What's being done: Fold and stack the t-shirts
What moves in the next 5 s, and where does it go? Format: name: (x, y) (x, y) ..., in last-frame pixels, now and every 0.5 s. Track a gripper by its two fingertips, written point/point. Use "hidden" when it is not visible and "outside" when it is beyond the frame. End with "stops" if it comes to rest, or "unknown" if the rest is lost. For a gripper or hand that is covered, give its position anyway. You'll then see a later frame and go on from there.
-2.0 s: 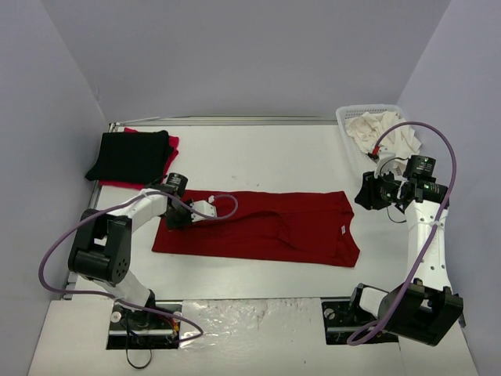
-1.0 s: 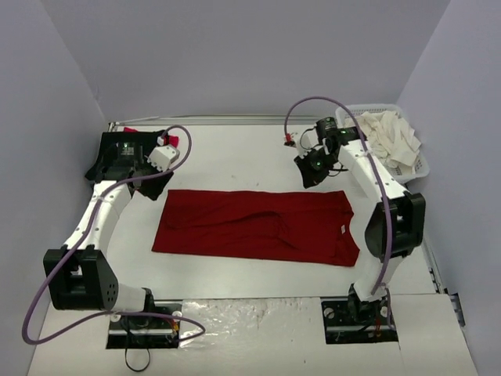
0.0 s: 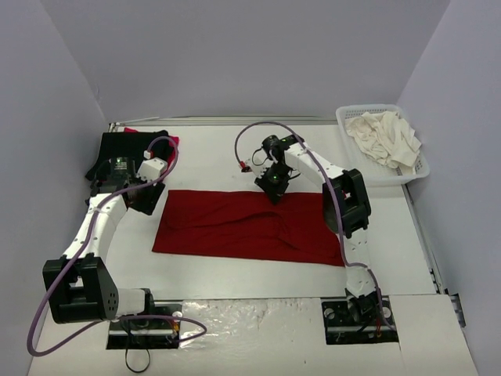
dark red t-shirt: (257, 226) (257, 226) (257, 226) (257, 226) (257, 226) (257, 226) (257, 226) (257, 221) (247, 211) (238, 201) (237, 201)
right gripper: (272, 203)/(278, 201) (264, 223)/(269, 221) (265, 225)/(270, 224) (290, 229)/(295, 227) (316, 233)/(321, 231) (337, 237)/(342, 235) (337, 239)/(343, 237) (334, 223)/(340, 221) (315, 186)/(321, 186) (297, 149)/(302, 151) (303, 136)/(313, 141)

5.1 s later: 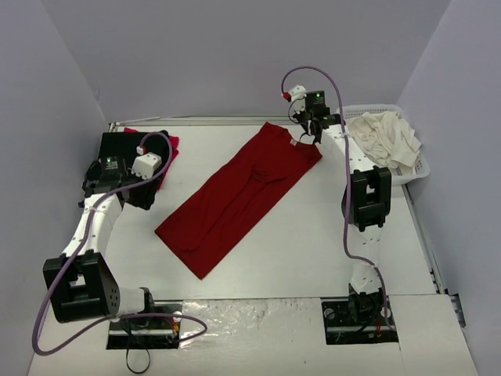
left gripper: (146, 210)/(153, 203) (169, 201)/(179, 199) (177, 211)/(184, 210) (184, 212)/(189, 211) (184, 235)/(189, 234) (189, 238)/(194, 237) (188, 223)/(196, 221) (189, 213)/(200, 210) (196, 213)/(205, 211) (204, 213)/(211, 212) (212, 215)/(219, 214)
right gripper: (304, 135)/(315, 140) (305, 152)/(313, 152) (303, 158)/(309, 157) (301, 162)/(307, 160) (292, 150)/(298, 151) (289, 147)/(294, 148) (289, 141)/(298, 145) (288, 144)/(299, 148) (284, 154)/(293, 156) (281, 164)/(288, 164) (279, 166)/(285, 165)

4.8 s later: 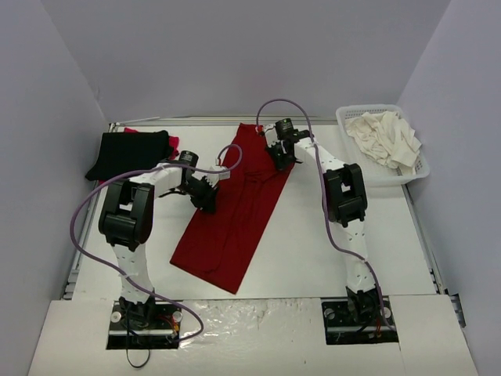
dark red t-shirt: (236, 208) (244, 205) (251, 203) (258, 201) stops
left gripper: (207, 213)/(214, 212) (217, 217)/(224, 216) (227, 221)/(233, 220) (233, 220)/(239, 219) (207, 200)/(219, 196) (181, 199)/(194, 192) (175, 210)/(188, 202) (186, 240)/(204, 234) (199, 269)/(221, 267) (211, 282)/(235, 284) (216, 280)/(232, 282)
right gripper: (279, 169)/(285, 168) (279, 162)/(285, 162) (279, 155)/(285, 155) (280, 149)/(286, 150) (280, 146)/(288, 149) (275, 168)/(285, 170) (267, 195)/(276, 194) (281, 208)/(292, 212) (321, 196)/(327, 212) (339, 188)/(342, 209) (340, 187)/(342, 208)

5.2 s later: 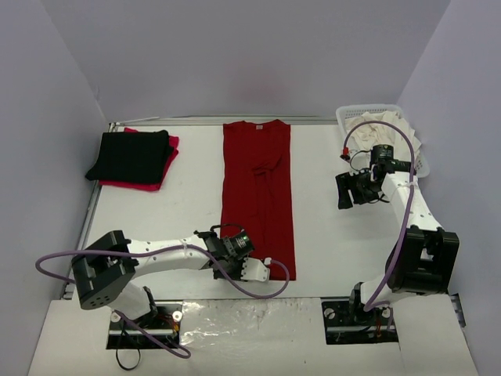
left gripper: (217, 278)/(229, 280) (215, 280)/(222, 280) (216, 261)/(223, 262) (217, 251)/(222, 252) (217, 253)/(223, 253) (217, 251)/(223, 251) (217, 248)/(222, 249) (216, 246)/(221, 247) stops
right gripper: (340, 187)/(342, 208) (340, 187)/(342, 208) (329, 202)/(343, 213) (295, 236)/(318, 240) (283, 253)/(307, 258) (277, 258)/(298, 263) (273, 259)/(292, 265) (271, 262)/(288, 268) (272, 263)/(287, 267) (276, 261)/(285, 263) (278, 256)/(284, 257)

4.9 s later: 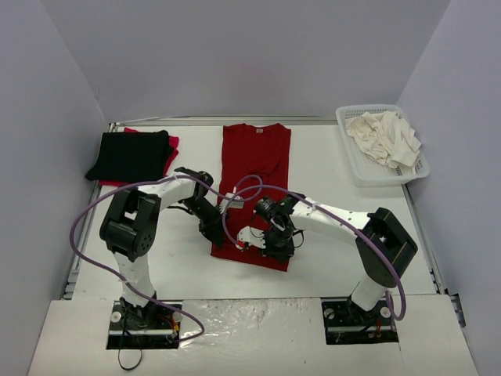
dark red t-shirt: (253, 197) (253, 193) (253, 187) (253, 182) (253, 178) stops
left gripper: (215, 244)/(221, 245) (214, 241)/(219, 241) (215, 228)/(220, 228) (217, 208)/(222, 208) (219, 190)/(224, 190) (221, 184)/(226, 184) (220, 183)/(230, 185) (215, 179)/(228, 169) (205, 220)/(230, 209) (204, 238)/(232, 229) (207, 236)/(234, 228)
right gripper: (278, 260)/(284, 261) (277, 244)/(284, 245) (279, 224)/(285, 225) (279, 202)/(285, 203) (280, 183)/(286, 183) (280, 175)/(286, 176) (280, 174)/(286, 175) (277, 172)/(288, 176) (286, 174)/(300, 183) (297, 189)/(310, 206) (302, 190)/(314, 209)

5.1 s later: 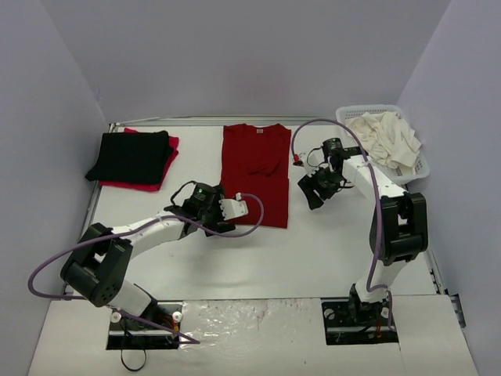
dark red t-shirt: (254, 175) (254, 175) (254, 176) (253, 179) (251, 181) (250, 182) (250, 182) (250, 189) (251, 197) (255, 207) (257, 211)
left gripper: (207, 236)/(235, 228) (211, 234)/(239, 228) (212, 228)/(224, 224) (213, 225)/(220, 223) (216, 227)/(221, 226) (216, 229)/(222, 229) (216, 229)/(222, 228) (214, 233)/(220, 232) stops
right gripper: (302, 190)/(314, 209) (301, 190)/(313, 209) (301, 190)/(313, 209) (300, 210)/(315, 219) (282, 232)/(301, 238) (272, 236)/(292, 240) (279, 234)/(288, 235) (282, 236)/(289, 237) (286, 240)/(291, 240) (291, 244)/(297, 244) (293, 242)/(299, 241)

